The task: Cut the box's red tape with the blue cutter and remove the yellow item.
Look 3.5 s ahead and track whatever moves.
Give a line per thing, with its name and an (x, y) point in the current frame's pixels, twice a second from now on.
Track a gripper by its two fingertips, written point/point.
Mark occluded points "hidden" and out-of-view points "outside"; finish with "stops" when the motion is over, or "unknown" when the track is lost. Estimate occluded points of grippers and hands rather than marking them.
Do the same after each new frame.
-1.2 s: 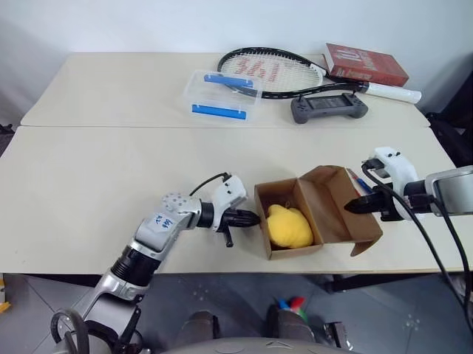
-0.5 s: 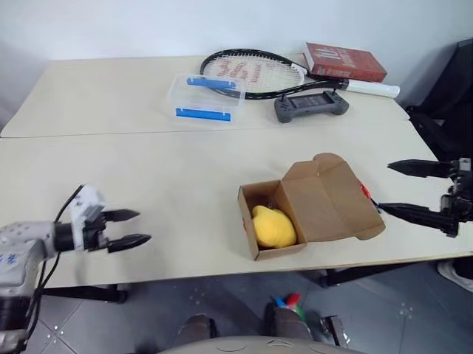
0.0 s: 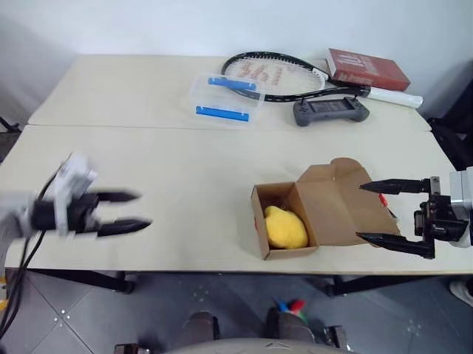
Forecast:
yellow plush toy: (285, 228) (285, 228) (285, 223) (286, 214) (273, 175) (199, 149) (116, 186) (109, 189)
cardboard box: (321, 210) (320, 210) (319, 204) (318, 196) (305, 191) (288, 194) (287, 194) (281, 194)
left gripper: (141, 195)/(152, 223) (240, 206)/(248, 238) (282, 206)/(288, 234) (287, 199)/(289, 218) (272, 162)/(275, 173) (190, 140)/(199, 145) (99, 181)/(117, 188) (75, 189)/(104, 204)
right gripper: (359, 187)/(356, 234) (373, 202)/(364, 250) (377, 206)/(364, 254) (374, 203)/(359, 249) (358, 189)/(344, 235) (319, 174)/(310, 220) (293, 174)/(288, 220) (300, 168)/(293, 211)

